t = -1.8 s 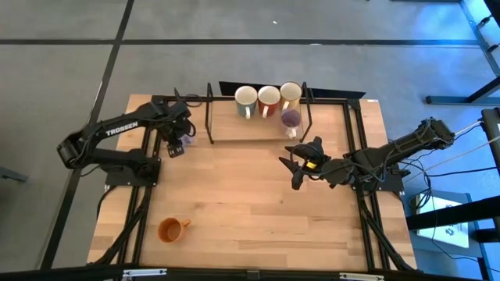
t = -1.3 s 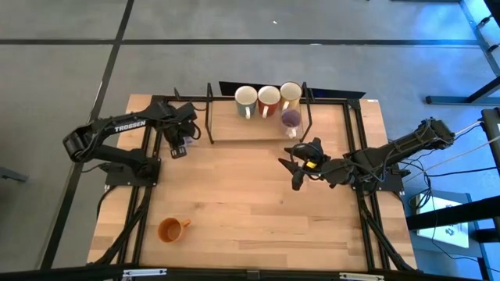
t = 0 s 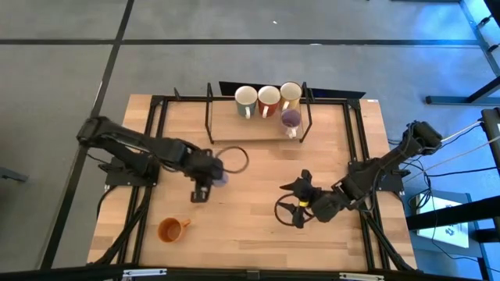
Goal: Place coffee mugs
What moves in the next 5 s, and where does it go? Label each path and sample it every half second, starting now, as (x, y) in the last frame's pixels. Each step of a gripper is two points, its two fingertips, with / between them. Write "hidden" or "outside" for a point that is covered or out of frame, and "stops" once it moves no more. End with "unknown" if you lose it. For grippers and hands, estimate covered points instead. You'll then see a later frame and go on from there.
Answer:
blue-lavender mug: (217, 177) (241, 193) (245, 198) (246, 200) (246, 200) (246, 200) (245, 199) (245, 198) (247, 194) (250, 183) (256, 151)
robot's left gripper: (213, 182)/(213, 183) (239, 198)/(239, 199) (240, 208)/(239, 209) (239, 204)/(236, 209) (221, 197)/(219, 204) (204, 199)/(203, 206) (205, 200)/(205, 206) (205, 198)/(205, 204) (206, 197)/(205, 203) (206, 195)/(206, 201) (200, 174)/(200, 180)
robot's right gripper: (276, 203)/(280, 189) (287, 217)/(289, 204) (289, 220)/(291, 207) (289, 222)/(290, 208) (266, 235)/(268, 221) (249, 230)/(251, 217) (244, 225)/(246, 212) (241, 221)/(242, 213) (240, 214)/(241, 213) (241, 206)/(241, 205) (247, 165)/(247, 165)

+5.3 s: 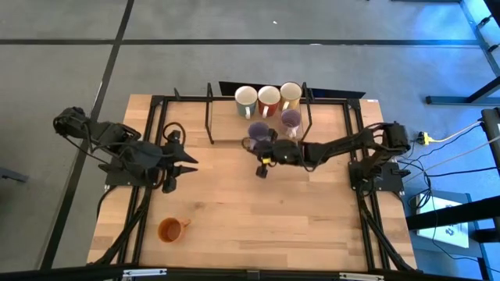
blue-lavender mug: (259, 134) (265, 126) (266, 124) (268, 123) (269, 122) (269, 122) (269, 122) hidden hidden hidden (273, 122)
robot's right gripper: (247, 150)/(248, 150) (253, 141)/(253, 140) (254, 136)/(255, 135) (256, 136)/(257, 135) (257, 139)/(260, 133) (254, 144)/(257, 137) (247, 129)/(250, 122) (249, 129)/(252, 122) (255, 135)/(258, 128) (264, 137)/(267, 130) (258, 139)/(260, 131)

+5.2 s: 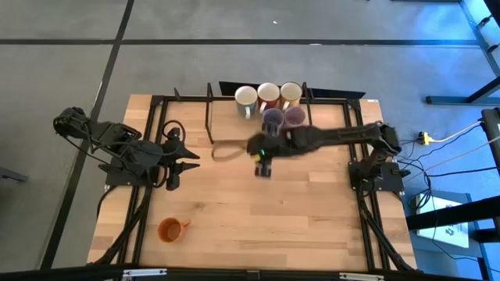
orange mug: (172, 230) (172, 230) (172, 230) (172, 230) (172, 230) (173, 230) (176, 230) (186, 225) (209, 213) (225, 207) (231, 209)
robot's left gripper: (200, 158)/(200, 165) (201, 192)/(200, 201) (182, 221)/(186, 228) (158, 228)/(166, 232) (151, 228)/(159, 232) (156, 227)/(163, 231) (170, 227)/(170, 228) (186, 218)/(187, 219) (211, 195)/(211, 196) (233, 196)/(233, 196) (237, 196)/(236, 198)
robot's right gripper: (253, 154)/(255, 146) (261, 196)/(262, 187) (281, 222)/(282, 213) (285, 228)/(286, 218) (286, 230)/(287, 220) (285, 227)/(286, 218) (287, 227)/(288, 217) (289, 225)/(290, 215) (281, 218)/(284, 209) (277, 217)/(280, 208) (277, 223)/(281, 210)

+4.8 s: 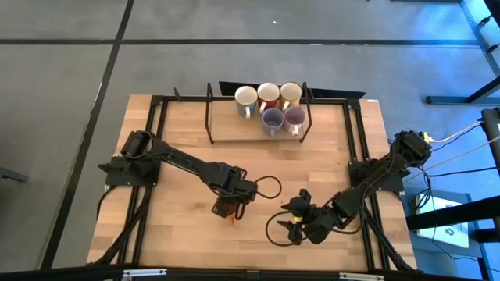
orange mug: (230, 209) (232, 209) (232, 209) (232, 209) (232, 209) (233, 205) (235, 184) (238, 152) (242, 130) (243, 125) (244, 126)
robot's left gripper: (235, 197)/(234, 197) (239, 197)/(237, 201) (238, 196)/(237, 202) (207, 207)/(207, 212) (199, 210)/(199, 215) (198, 208)/(198, 213) (189, 195)/(189, 200) (190, 186)/(190, 192) (192, 177)/(193, 183) stops
robot's right gripper: (277, 222)/(281, 209) (279, 226)/(282, 212) (270, 236)/(270, 220) (247, 238)/(246, 223) (232, 236)/(233, 225) (230, 227)/(231, 226) (228, 205)/(228, 205) (230, 168)/(231, 168) (234, 145)/(234, 145) (235, 142)/(236, 141) (237, 142)/(237, 142)

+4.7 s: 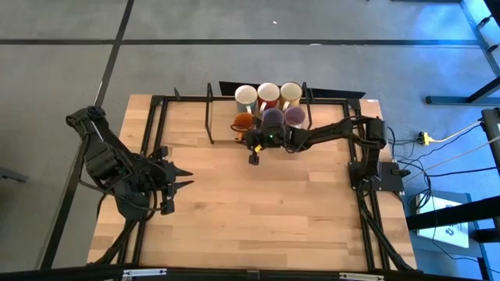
robot's left gripper: (193, 175)/(194, 181) (193, 176)/(194, 182) (193, 176)/(194, 182) (193, 176)/(194, 182) (193, 176)/(194, 182) (193, 175)/(194, 181) (193, 175)/(194, 181) (193, 175)/(194, 181) (194, 171)/(195, 177) (218, 196)/(216, 202) (233, 165)/(233, 169)
robot's right gripper: (236, 141)/(236, 140) (237, 142)/(237, 141) (240, 144)/(241, 139) (244, 142)/(246, 135) (247, 142)/(249, 134) (231, 132)/(234, 123) (232, 127)/(235, 119) (240, 130)/(243, 121) (236, 142)/(239, 133) (254, 169)/(257, 159) (289, 166)/(291, 158)

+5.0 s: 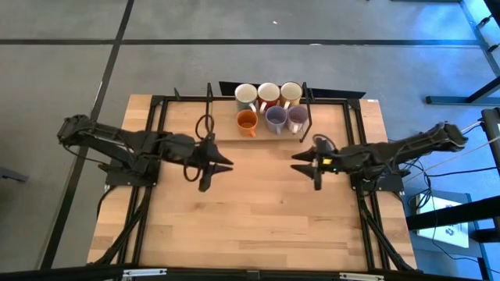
robot's left gripper: (233, 165)/(233, 169) (235, 157)/(235, 157) (224, 149)/(224, 149) (217, 146)/(217, 146) (206, 154)/(206, 154) (201, 156)/(201, 156) (197, 159)/(197, 160) stops
robot's right gripper: (289, 166)/(291, 158) (304, 158)/(304, 157) (309, 155)/(309, 154) (310, 155)/(310, 153) (314, 157)/(314, 155) (317, 156)/(317, 155) (315, 165)/(315, 164) stops

